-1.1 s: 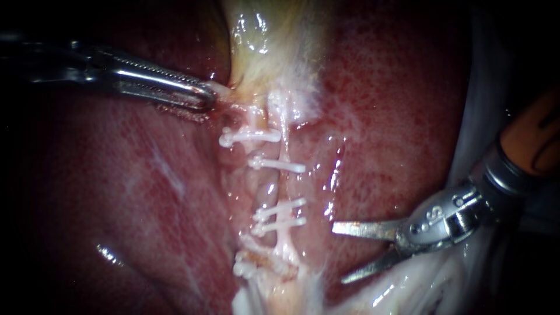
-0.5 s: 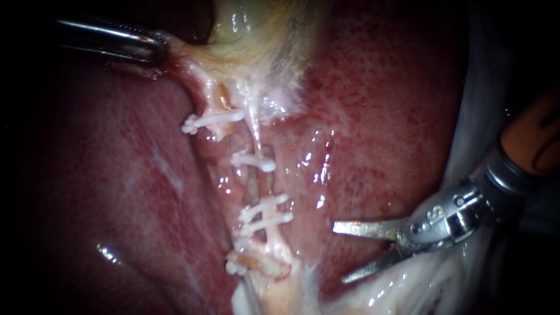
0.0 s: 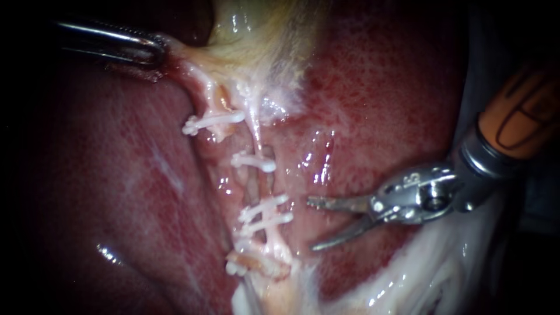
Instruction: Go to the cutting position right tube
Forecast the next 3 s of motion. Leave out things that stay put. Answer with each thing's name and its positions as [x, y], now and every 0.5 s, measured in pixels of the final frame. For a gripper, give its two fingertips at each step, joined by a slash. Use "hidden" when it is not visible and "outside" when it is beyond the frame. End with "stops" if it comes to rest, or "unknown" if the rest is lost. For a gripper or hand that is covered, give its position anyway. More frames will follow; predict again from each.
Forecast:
right gripper: [307, 202]/[312, 248] [283, 195]/[289, 235] [259, 188]/[266, 223] [236, 184]/[244, 213] [214, 185]/[226, 209] [200, 189]/[216, 217] [192, 191]/[210, 220]

